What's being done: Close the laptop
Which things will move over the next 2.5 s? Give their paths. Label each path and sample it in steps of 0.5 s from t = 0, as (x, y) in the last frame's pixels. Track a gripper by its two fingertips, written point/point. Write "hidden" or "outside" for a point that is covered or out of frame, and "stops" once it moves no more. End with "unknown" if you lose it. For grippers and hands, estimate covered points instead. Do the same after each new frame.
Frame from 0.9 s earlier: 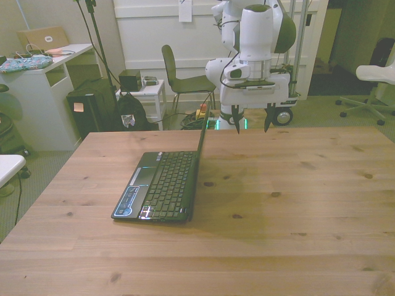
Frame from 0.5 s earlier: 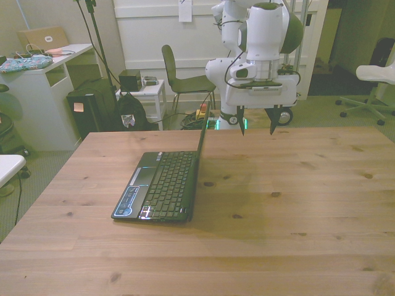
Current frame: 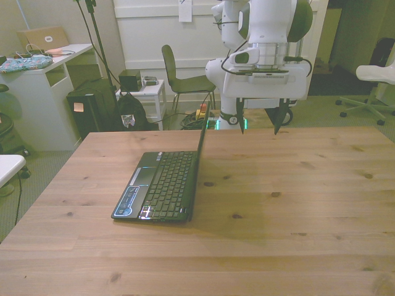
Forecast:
robot gripper: (243, 134)/(275, 134) (235, 137)/(262, 137) (227, 139)/(248, 140) (208, 137)/(223, 138) (187, 135)/(195, 135) (165, 133)/(168, 133)

